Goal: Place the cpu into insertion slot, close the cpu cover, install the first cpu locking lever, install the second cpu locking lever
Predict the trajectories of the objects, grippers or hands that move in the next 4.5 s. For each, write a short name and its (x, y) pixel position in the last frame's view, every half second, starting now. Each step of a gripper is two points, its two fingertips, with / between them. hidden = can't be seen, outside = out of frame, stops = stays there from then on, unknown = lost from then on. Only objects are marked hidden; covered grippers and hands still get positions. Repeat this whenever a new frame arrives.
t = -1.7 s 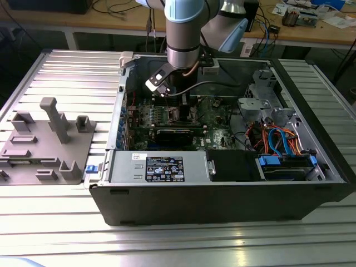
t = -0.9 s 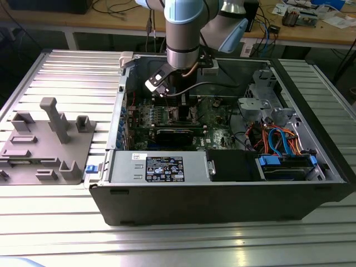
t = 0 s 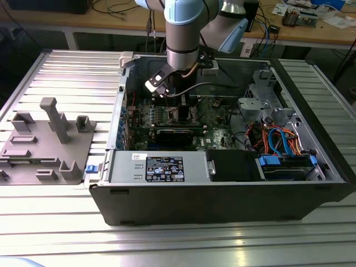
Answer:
gripper: (182, 120)/(181, 110) (182, 121)/(181, 109) (182, 120)/(181, 109) (182, 120)/(181, 109) (182, 117)/(181, 105) (183, 115)/(182, 107) (184, 113)/(184, 111) (184, 112)/(184, 112) (183, 111)/(183, 111) (183, 109)/(183, 109)

